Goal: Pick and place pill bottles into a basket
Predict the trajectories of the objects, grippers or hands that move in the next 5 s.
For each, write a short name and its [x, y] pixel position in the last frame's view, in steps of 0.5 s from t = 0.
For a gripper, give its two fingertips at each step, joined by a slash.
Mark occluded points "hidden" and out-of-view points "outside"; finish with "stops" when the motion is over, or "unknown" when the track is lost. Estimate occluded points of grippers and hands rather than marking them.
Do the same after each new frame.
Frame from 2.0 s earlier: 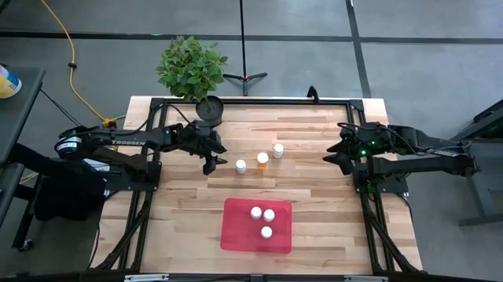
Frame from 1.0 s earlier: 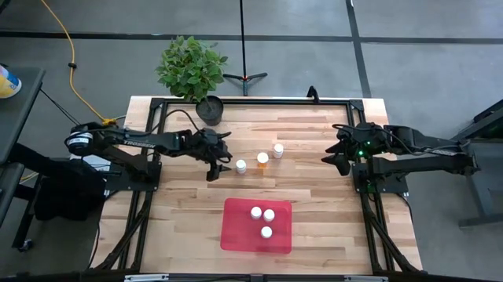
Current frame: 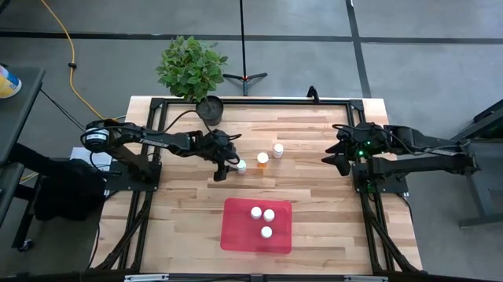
white pill bottle: [240, 166] [240, 166] [241, 166] [243, 167] [249, 165] [260, 161] [266, 175] [255, 200] [245, 221] [245, 223] [249, 226]
robot's left gripper: [239, 157]/[238, 171] [241, 156]/[240, 170] [242, 160]/[241, 173] [244, 164]/[244, 173] [251, 159]/[251, 168] [263, 156]/[262, 165] [269, 169]/[265, 177] [257, 204]/[253, 212] [249, 210]/[247, 221] [249, 217]/[248, 229] [252, 223]/[251, 234]

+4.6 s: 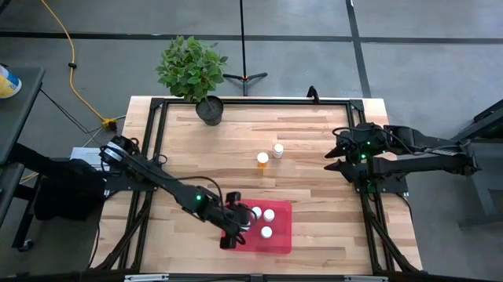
white pill bottle: [244, 224] [250, 227] [259, 224] [263, 223] stops
white pill bottle: [255, 212] [255, 212] hidden hidden hidden hidden [237, 223] [235, 228] [234, 229] [235, 226] [235, 223]
robot's left gripper: [247, 219]/[246, 231] [253, 223]/[252, 234] [261, 222]/[260, 233] [268, 216]/[267, 227] [268, 218]/[266, 229] [268, 221]/[267, 232] [268, 215]/[265, 232] [268, 202]/[265, 219] [266, 177]/[265, 193] [266, 162]/[266, 178] [264, 150]/[265, 165]

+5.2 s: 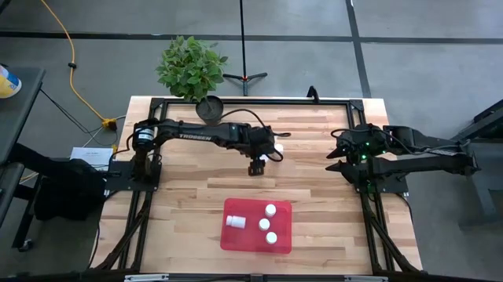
orange pill bottle: [263, 160] [263, 160] [263, 160] [263, 160] [263, 160] [263, 160] [263, 160] [264, 163] [266, 166] [266, 186] [256, 215]
robot's left gripper: [264, 148]/[265, 163] [264, 150]/[264, 164] [264, 149]/[265, 163] [264, 151]/[264, 165] [263, 152]/[264, 166] [263, 154]/[264, 167] [263, 155]/[264, 166] [263, 160]/[264, 171] [268, 162]/[267, 173] [268, 181]/[266, 192] [258, 208]/[254, 220]

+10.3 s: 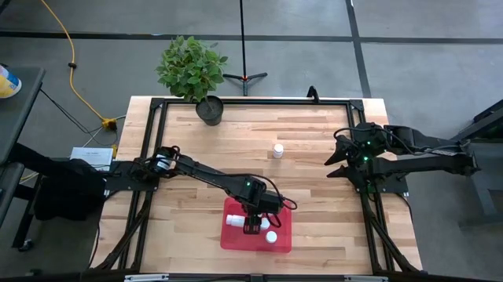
robot's left gripper: [256, 208]/[256, 222] [257, 209]/[256, 223] [256, 207]/[255, 225] [250, 204]/[251, 225] [240, 210]/[240, 231] [235, 211]/[235, 232] [234, 209]/[233, 231] [228, 212]/[228, 233] [228, 218]/[228, 229] [226, 216]/[226, 227] [251, 193]/[252, 205]

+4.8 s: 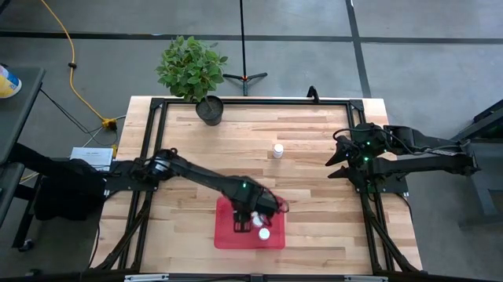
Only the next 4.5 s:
white pill bottle: hidden hidden hidden [224, 223] [224, 231] [230, 238] [228, 231] stops
robot's left gripper: [240, 203]/[240, 215] [267, 180]/[269, 192] [243, 200]/[244, 212] [216, 219]/[217, 231] [219, 222]/[221, 235] [228, 214]/[231, 228] [261, 172]/[265, 186] [259, 150]/[265, 165] [262, 154]/[267, 169] [254, 162]/[258, 170]

